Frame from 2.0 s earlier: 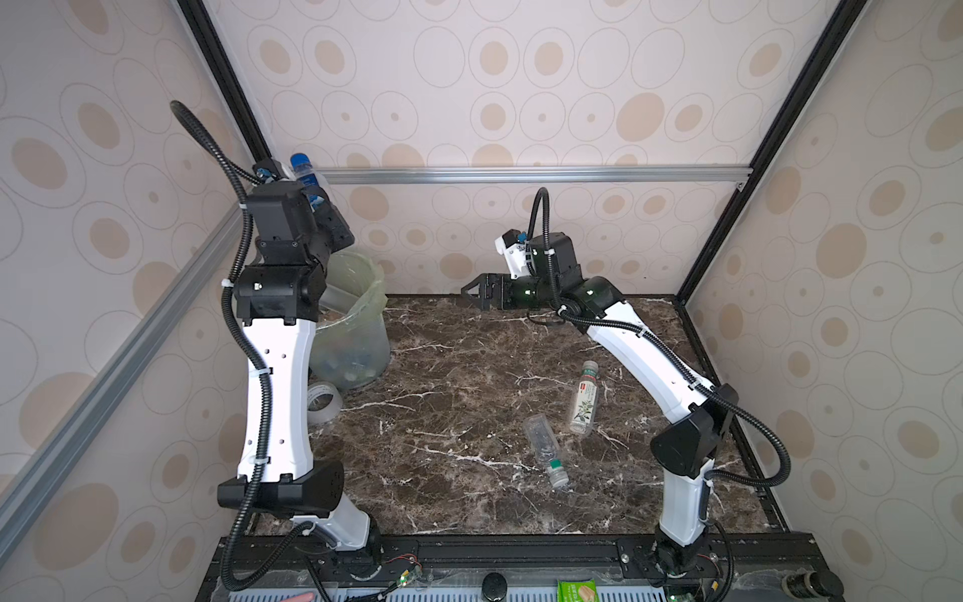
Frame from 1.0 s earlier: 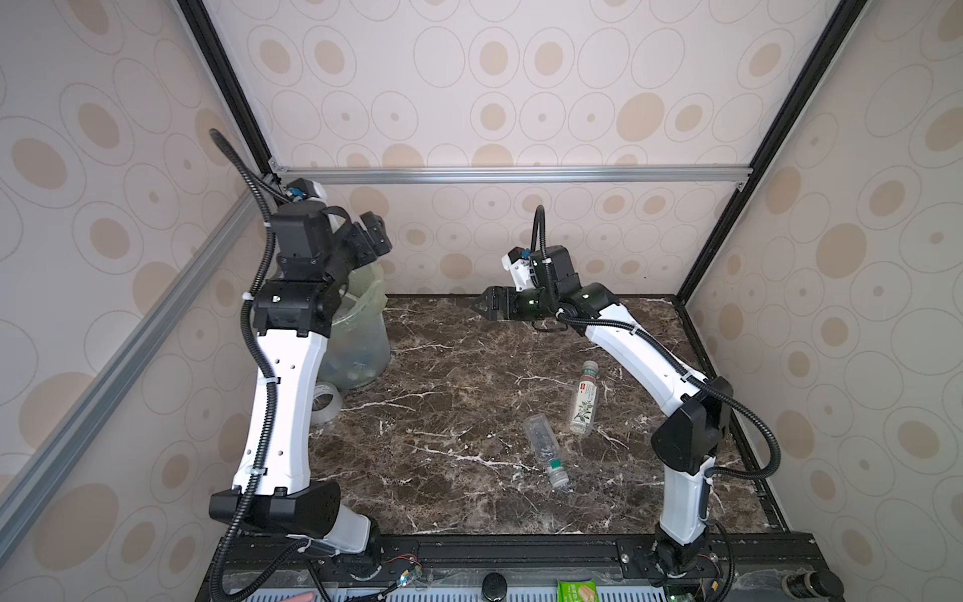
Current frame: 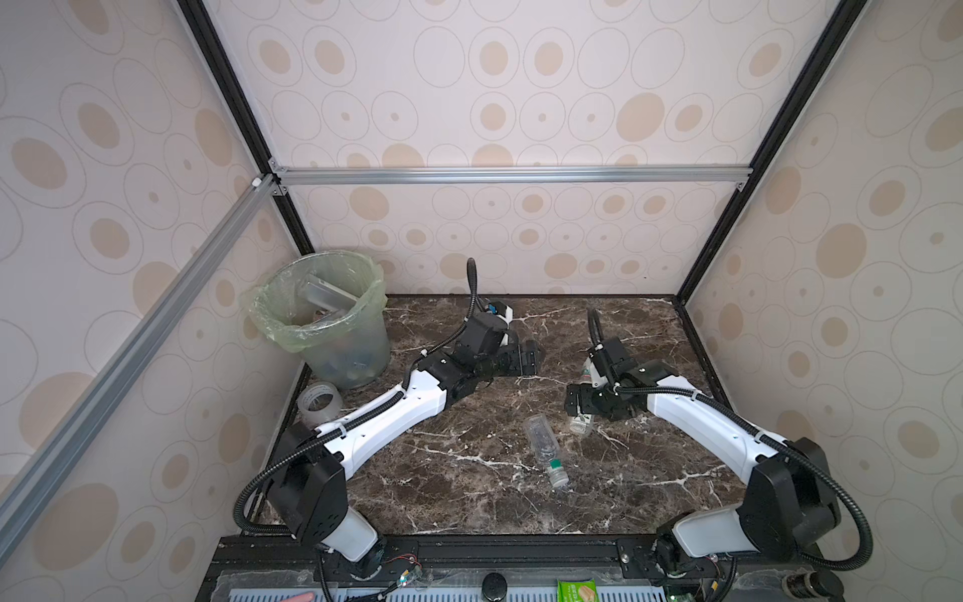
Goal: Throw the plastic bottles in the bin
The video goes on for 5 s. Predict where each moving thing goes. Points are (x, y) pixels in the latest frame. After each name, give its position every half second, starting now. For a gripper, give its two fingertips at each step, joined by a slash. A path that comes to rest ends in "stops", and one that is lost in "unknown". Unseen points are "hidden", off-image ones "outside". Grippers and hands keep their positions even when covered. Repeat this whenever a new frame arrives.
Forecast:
bottle with white and red label: (584, 397) (584, 397) (577, 380) (569, 361) (549, 351) (525, 344) (515, 342) (508, 342) (483, 343) (442, 298) (363, 256)
robot's left gripper: (506, 353)/(543, 352) (506, 357)/(542, 355) (506, 359)/(542, 356) (504, 358)/(538, 352) (504, 340)/(531, 330) (507, 345)/(530, 334) (507, 343)/(524, 334) (507, 342)/(521, 335) (476, 344)/(491, 335) (429, 296)/(449, 289) (344, 250)/(368, 239)
robot's right gripper: (565, 405)/(602, 408) (566, 414)/(595, 418) (573, 412)/(592, 413) (564, 385)/(582, 386) (534, 370)/(550, 370) (511, 370)/(527, 368) (507, 370)/(523, 368) (503, 369)/(523, 367) (500, 371)/(527, 366) (488, 365)/(521, 357) (446, 319)/(479, 304)

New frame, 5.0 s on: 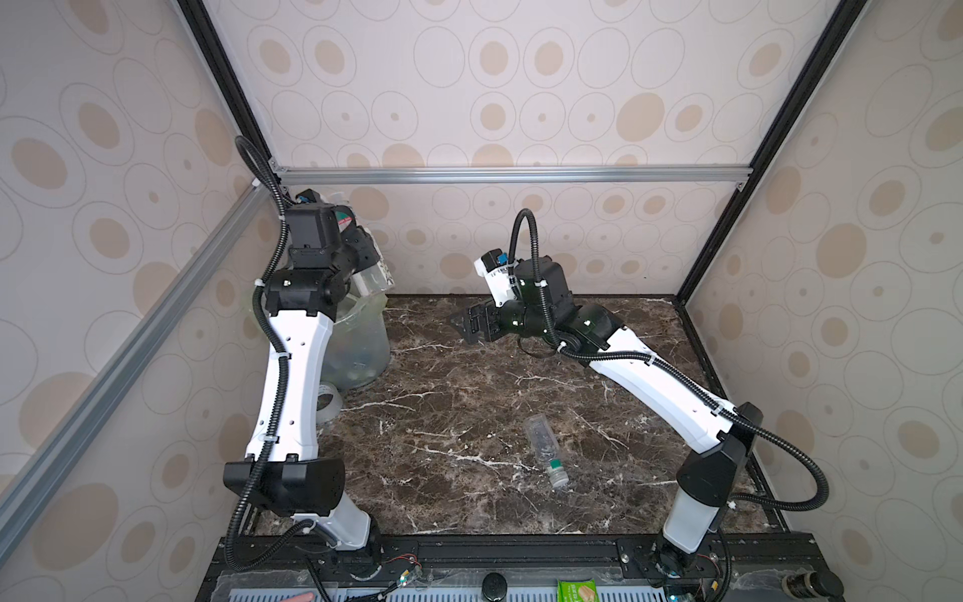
bottle with white and red label: (363, 256) (344, 269) (332, 290) (327, 301) stops
clear bottle with green label: (546, 450) (546, 450) (546, 450) (546, 450) (546, 450) (542, 444) (537, 437) (516, 412) (511, 399) (509, 397) (507, 386)
robot's left gripper: (344, 250)/(368, 239) (289, 232)/(314, 219) (309, 273)/(344, 249) (318, 233)/(357, 208) (420, 283)/(456, 269) (460, 334)/(495, 323) (465, 337)/(498, 326) (444, 344)/(476, 330) (432, 354)/(463, 338) (436, 360)/(466, 343) (438, 365)/(467, 348)
robot's right gripper: (446, 319)/(479, 304) (429, 309)/(460, 289) (430, 321)/(460, 301) (437, 333)/(467, 316) (498, 374)/(532, 361) (527, 436)/(561, 425) (528, 447)/(551, 440) (501, 409)/(520, 402) (500, 405)/(530, 396) (508, 426)/(532, 419) (510, 423)/(523, 419)

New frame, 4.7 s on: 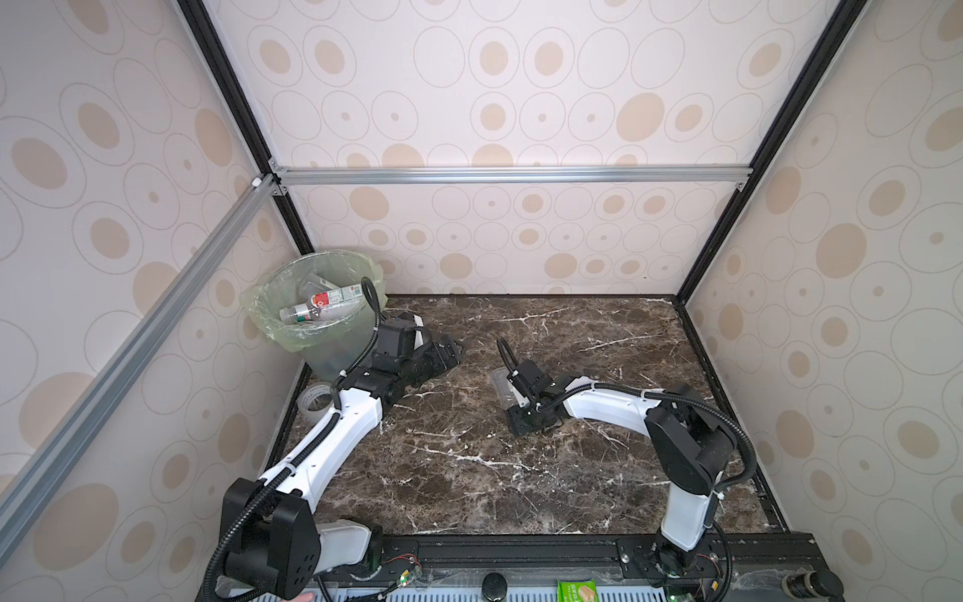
clear bottle with green label: (509, 397) (505, 379) (502, 363) (497, 358) (493, 353) (479, 343) (427, 310) (355, 250) (330, 251) (344, 276) hidden
robot's left gripper: (436, 364)/(466, 347) (446, 374)/(474, 356) (465, 372)/(491, 354) (472, 355)/(495, 338) (479, 356)/(495, 344) (475, 344)/(490, 334) (411, 296)/(429, 285) (324, 241)/(343, 226) (269, 194)/(294, 177) (311, 257)/(347, 233) (318, 241)/(358, 218)
robot's right gripper: (508, 427)/(527, 421) (511, 421)/(524, 417) (500, 397)/(513, 394) (493, 395)/(506, 393) (490, 394)/(503, 393) (483, 381)/(505, 375) (480, 351)/(513, 339) (463, 315)/(497, 301) (461, 317)/(495, 302) (457, 323)/(490, 309) (457, 326)/(489, 313)

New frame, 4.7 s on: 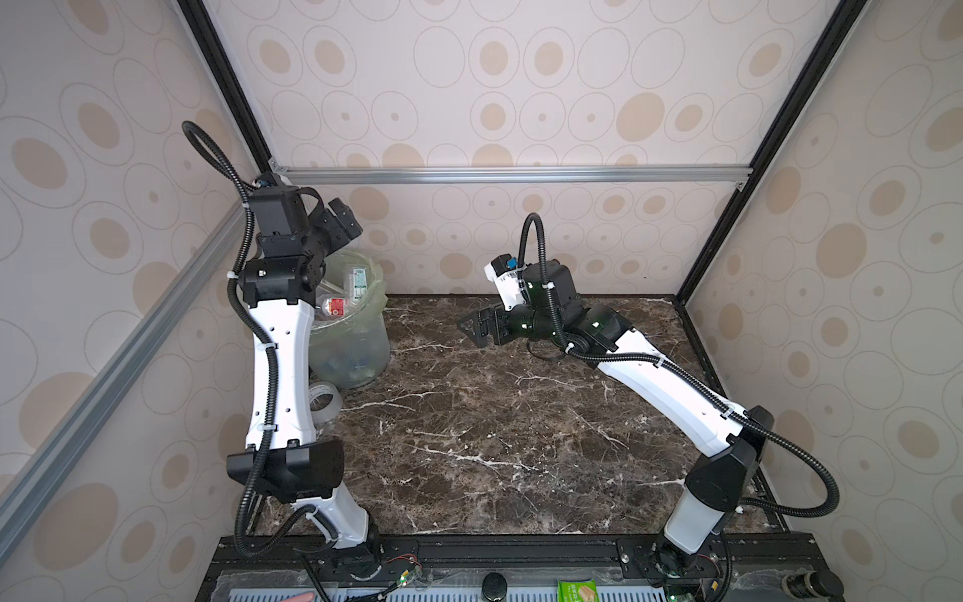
bottle with white and red label: (327, 307) (327, 307) (327, 307) (327, 309) (339, 321) (379, 315) (427, 299) (436, 296) stops
clear bottle with green label: (354, 283) hidden hidden hidden hidden hidden hidden (469, 277) stops
bin with green liner: (323, 318) (323, 318) (323, 318) (324, 319) (339, 329) (379, 324) (428, 310) (438, 307) stops
robot's left gripper: (307, 236)/(347, 212) (326, 255)/(366, 236) (358, 288)/(390, 282) (362, 301)/(382, 299) (382, 297)/(389, 297) (430, 290)/(435, 289) (482, 283)/(504, 285) (445, 241)/(490, 243) (330, 321)/(378, 309) (326, 409)/(364, 389) (339, 395)/(379, 382)
robot's right gripper: (456, 324)/(489, 310) (457, 330)/(489, 318) (459, 338)/(491, 326) (463, 343)/(496, 331) (464, 342)/(497, 331) (474, 339)/(508, 329) (496, 336)/(530, 328) (505, 337)/(540, 329) (591, 336)/(632, 339) (617, 374)/(657, 376) (616, 377)/(655, 379)

